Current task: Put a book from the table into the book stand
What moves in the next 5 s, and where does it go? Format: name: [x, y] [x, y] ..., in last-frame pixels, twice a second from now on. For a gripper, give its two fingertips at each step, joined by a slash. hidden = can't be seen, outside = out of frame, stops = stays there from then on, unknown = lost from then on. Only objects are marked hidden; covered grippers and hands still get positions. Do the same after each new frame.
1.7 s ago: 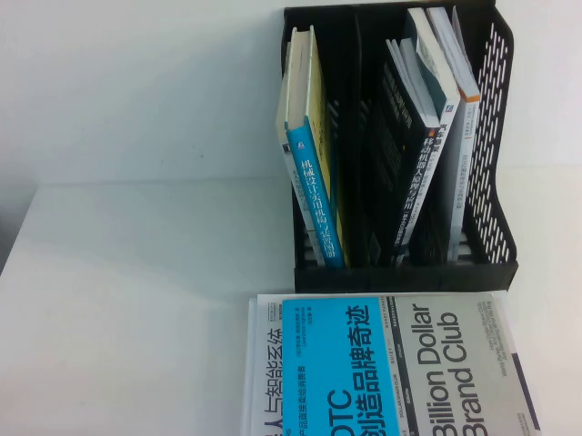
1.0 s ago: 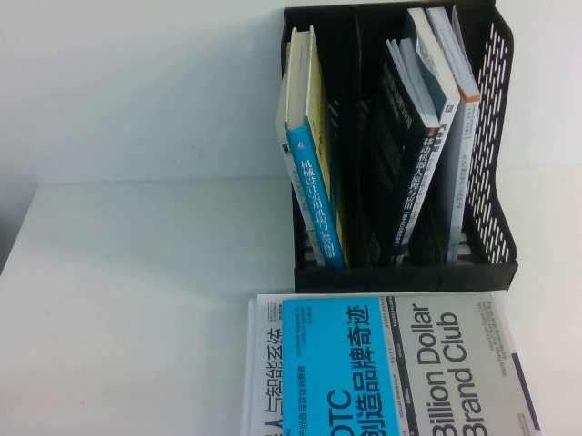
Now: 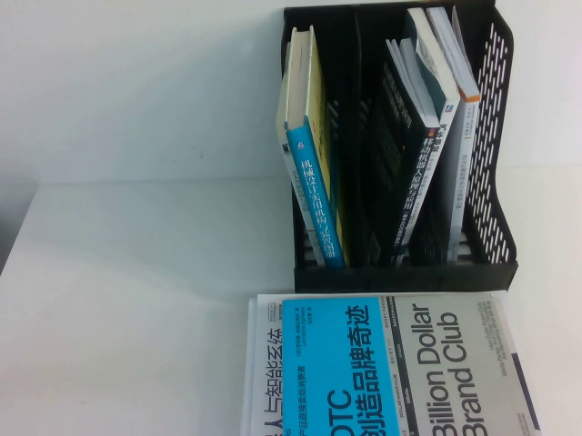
blue and grey DTC paperback book: [400, 373] [400, 373] [400, 373] [400, 373] [400, 373] [390, 372] [359, 369] [325, 367] [296, 366] [294, 367] [286, 367]
robot's left gripper: outside outside outside [47, 385]/[47, 385] [180, 347]/[180, 347] [183, 342]/[183, 342] [178, 356]/[199, 331] [177, 361]/[200, 334] [166, 367]/[176, 336] [204, 395]/[215, 360] [240, 396]/[248, 379]
robot's right gripper: outside outside outside outside [568, 382]/[568, 382] [515, 391]/[515, 391] [480, 381]/[480, 381] [442, 379]/[442, 379] [412, 382]/[413, 382] [411, 384]/[411, 384] [400, 384]/[400, 384]

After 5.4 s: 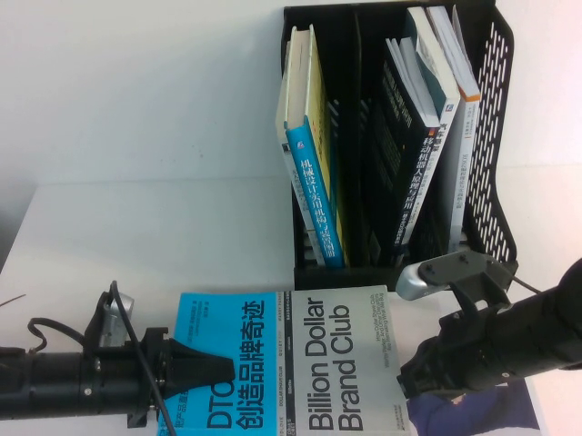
blue and grey DTC paperback book: [284, 362] [268, 349] [256, 341] [256, 250] [416, 164] [449, 80] [436, 82] [436, 105] [424, 76] [436, 105] [440, 118]
black book with white lettering: [401, 153] [401, 153] [401, 153] [401, 153] [401, 153] [399, 153] [383, 153] stops
white book with black lettering: [426, 127] [426, 127] [426, 127] [426, 127] [426, 127] [421, 129] [398, 131] [390, 132] stops
grey book with orange corner: [456, 130] [456, 130] [456, 130] [456, 130] [456, 130] [448, 132] [429, 138] [421, 140] stops
robot's left gripper: [243, 389]/[247, 378] [229, 359]/[234, 350] [213, 348]/[220, 342] [188, 259]/[197, 250] [347, 151]/[361, 140] [440, 18]/[458, 3] [399, 47]/[418, 37] [416, 76]/[438, 71] [401, 16]/[424, 8] [433, 75]/[454, 69] [448, 97]/[468, 91]
robot's right gripper: [398, 380]/[399, 380] [437, 328]/[437, 328] [452, 320]/[453, 320] [530, 285]/[530, 285] outside outside outside outside outside outside outside

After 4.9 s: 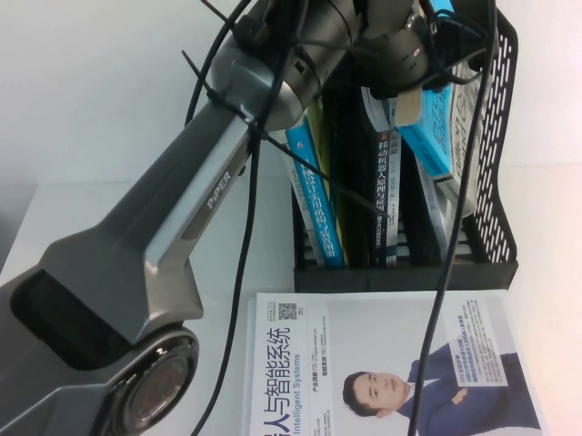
blue and grey DTC paperback book: [440, 116] [442, 124] [444, 131] [446, 138] [451, 142] [456, 146] [462, 150] stops
grey book with orange corner: [421, 140] [423, 140] [424, 139] [426, 139] [427, 138] [428, 137] [429, 136] [442, 133] stops
robot's left gripper: [439, 94]/[459, 88] [500, 109]/[523, 106] [512, 133]/[536, 132] [475, 109]/[499, 108] [488, 102]/[511, 99] [501, 134]/[525, 135] [468, 95]/[512, 99] outside outside outside [276, 264]/[276, 264]

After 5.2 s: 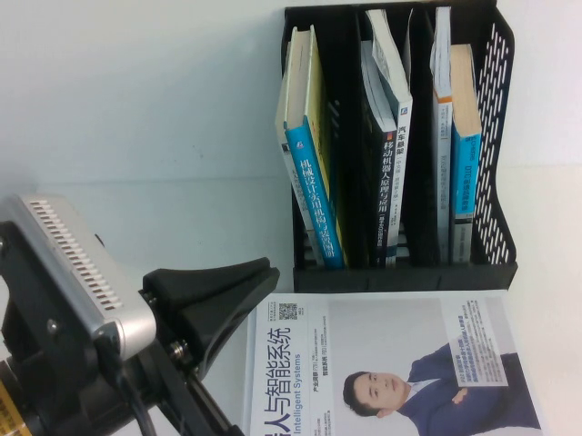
robot's left gripper: [278, 277]/[278, 277] [278, 277]/[278, 278] [278, 278]/[278, 278] [176, 304]/[176, 304] outside outside outside outside outside stops

